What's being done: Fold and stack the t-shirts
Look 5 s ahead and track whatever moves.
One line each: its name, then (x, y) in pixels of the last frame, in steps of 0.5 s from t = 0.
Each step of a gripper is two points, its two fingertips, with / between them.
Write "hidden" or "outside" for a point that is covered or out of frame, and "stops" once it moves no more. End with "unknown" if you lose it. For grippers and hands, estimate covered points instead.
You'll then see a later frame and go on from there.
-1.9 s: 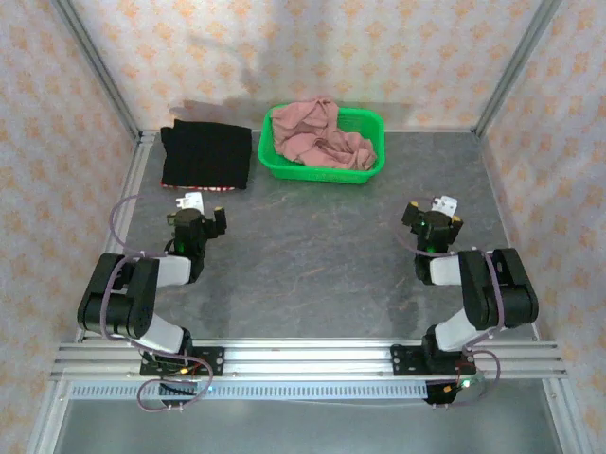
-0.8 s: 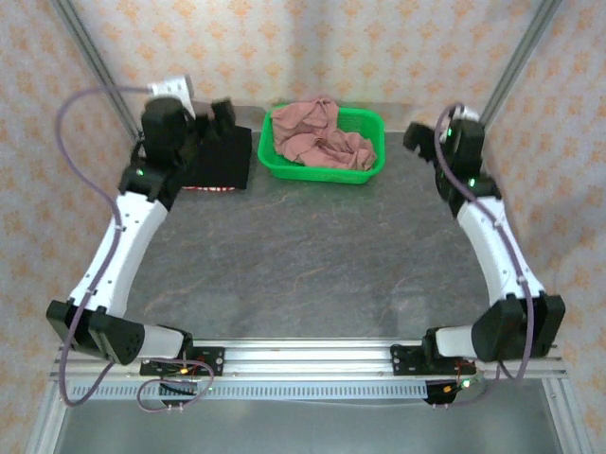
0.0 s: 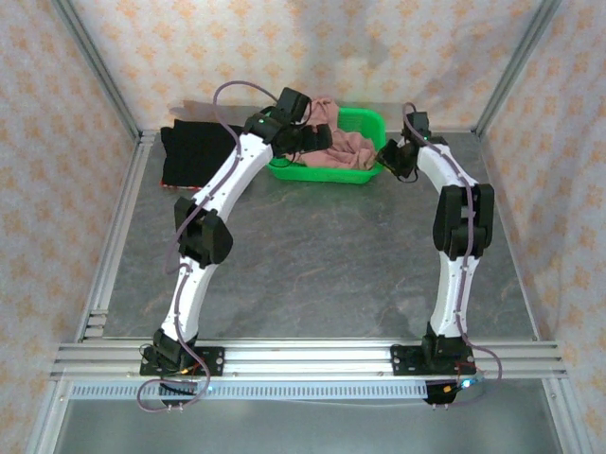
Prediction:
pink t-shirt: (319, 136) (329, 153) (319, 137) (309, 120) (299, 104) (303, 159) (310, 192) (314, 217) (341, 227) (350, 230) (350, 228)
green plastic basket: (321, 144) (328, 161) (340, 162) (352, 163) (365, 165) (420, 157) (438, 155) stops
robot's left gripper: (293, 148)/(324, 141) (306, 168)/(333, 160) (311, 195)/(328, 191) (320, 197)/(321, 197) (277, 85)/(278, 85) (278, 129)/(279, 129) (289, 182)/(290, 181) (320, 171)/(320, 171) (294, 208)/(326, 199) (310, 259)/(329, 255) (316, 269)/(332, 265)
robot's right gripper: (379, 162)/(386, 167) (380, 185)/(381, 186) (376, 222)/(380, 226) (381, 208)/(390, 218) (408, 195)/(409, 196) (451, 200)/(452, 202) (439, 183)/(450, 207) (382, 204)/(399, 221) (359, 241)/(375, 252) (365, 282)/(382, 287) (380, 288)/(380, 288)

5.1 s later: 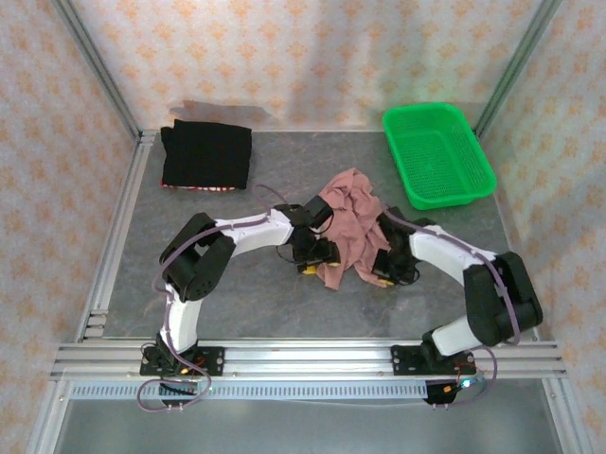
pink t-shirt: (350, 228) (365, 227) (367, 229) (367, 230) (364, 223) (339, 193) (312, 183) (312, 115) (280, 131) (300, 218) (308, 255)
robot's left gripper: (316, 270)/(335, 265) (306, 266)/(330, 260) (337, 276)/(349, 274) (349, 275)/(358, 274) (343, 261)/(343, 261) (216, 146)/(216, 146) (181, 99)/(181, 99) (152, 27)/(152, 26) (127, 60)/(127, 60) (170, 159)/(171, 159) (223, 234)/(223, 234)
robot's right gripper: (385, 280)/(386, 280) (430, 252)/(430, 252) (426, 258)/(426, 258) (425, 259)/(425, 259) (426, 241)/(426, 241) (447, 137)/(447, 137) (451, 92)/(451, 92) (468, 28)/(468, 28) (456, 75)/(456, 75) (436, 160)/(436, 160) (428, 216)/(428, 216)

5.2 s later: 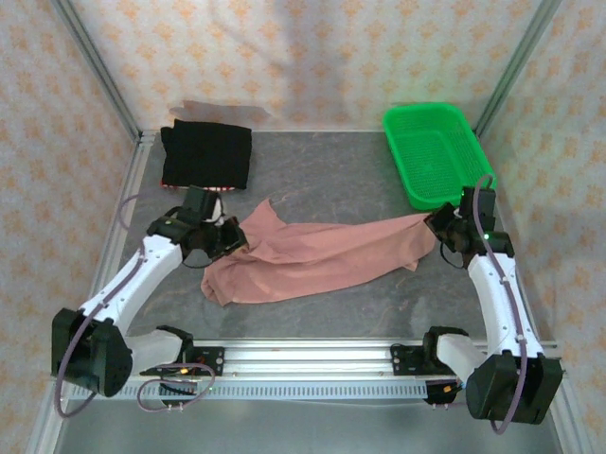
pink t-shirt: (308, 256) (308, 257) (308, 257) (308, 257) (308, 257) (308, 257) (308, 257) (308, 257) (308, 256) (307, 236) (305, 215)
robot's left gripper: (245, 242)/(245, 242) (246, 257)/(269, 246) (238, 265)/(257, 252) (242, 292)/(260, 291) (254, 295)/(267, 300) (248, 294)/(260, 299) (245, 300)/(255, 306) (249, 304)/(249, 304) (220, 247)/(220, 247) (192, 227)/(193, 227) (193, 190)/(193, 190)
robot's right gripper: (434, 220)/(434, 220) (438, 234)/(438, 234) (438, 235)/(438, 235) (437, 236)/(437, 236) (436, 236)/(436, 236) (436, 239)/(436, 239) (435, 240)/(435, 240) (434, 241)/(434, 241) (437, 231)/(437, 231) (428, 249)/(428, 249) (434, 182)/(434, 182)

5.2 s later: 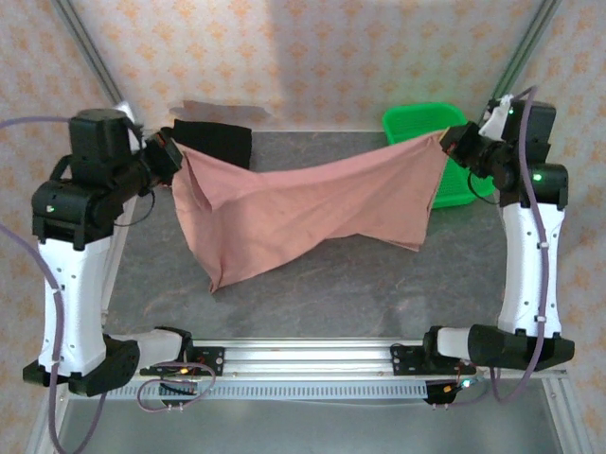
pink t-shirt: (305, 207) (294, 202) (283, 198) (275, 209) (294, 236) (312, 228) (311, 235) (310, 241) (310, 245) stops
robot's left gripper: (174, 150)/(175, 150) (139, 126)/(140, 126) (73, 108)/(73, 108) (42, 74)/(42, 74) (163, 116)/(163, 116) (211, 148)/(211, 148) (213, 141)/(213, 141) (204, 192)/(204, 192) (208, 217)/(209, 217) (214, 235)/(214, 235) (219, 248)/(219, 248)
robot's right gripper: (443, 138)/(443, 138) (447, 117)/(447, 117) (463, 111)/(463, 111) (471, 115)/(471, 115) (432, 157)/(432, 157) (416, 172)/(416, 172) (412, 162)/(412, 162) (417, 189)/(417, 189) (419, 211)/(419, 211) (420, 221)/(420, 221) (421, 223)/(421, 223)

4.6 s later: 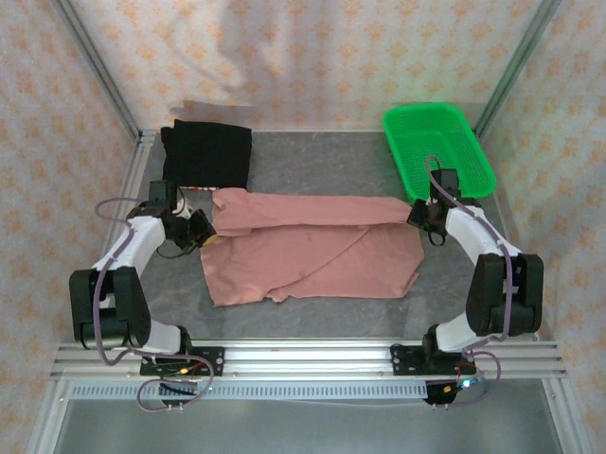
pink t-shirt: (310, 246) (310, 247) (310, 247) (310, 247) (307, 246) (295, 244) stops
green plastic basket: (438, 155) (438, 155) (438, 155) (438, 155) (438, 155) (437, 153) (418, 167) stops
robot's left gripper: (214, 235)/(214, 235) (220, 254)/(220, 254) (208, 241)/(223, 225) (219, 211)/(228, 203) (215, 217)/(222, 211) (206, 213)/(219, 202) (208, 245)/(226, 236) (226, 264)/(238, 264) (228, 248)/(238, 251) (226, 240)/(236, 243) (228, 240)/(235, 243)
robot's right gripper: (421, 220)/(421, 220) (421, 223)/(421, 223) (412, 218)/(432, 226) (386, 213)/(408, 223) (387, 211)/(407, 222) (380, 193)/(400, 204) (346, 208)/(369, 220) (345, 217)/(367, 230) (348, 222)/(370, 235) stops

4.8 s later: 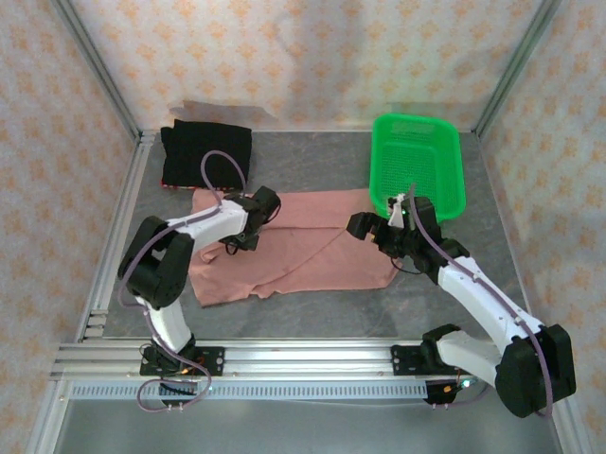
robot's left gripper: (228, 238)/(237, 241) (232, 242)/(238, 244) (231, 240)/(236, 242) (225, 239)/(230, 241) (225, 239)/(225, 239) (223, 234)/(223, 234) (232, 247)/(232, 247) (226, 247)/(226, 247) (229, 240)/(229, 240) stops
robot's right gripper: (349, 225)/(371, 238) (350, 225)/(373, 238) (353, 224)/(376, 237) (355, 223)/(377, 237) (355, 223)/(377, 237) (353, 221)/(375, 236) (330, 213)/(350, 228) (270, 236)/(277, 240) (252, 246)/(258, 252) (240, 225)/(251, 234) (241, 222)/(244, 225)

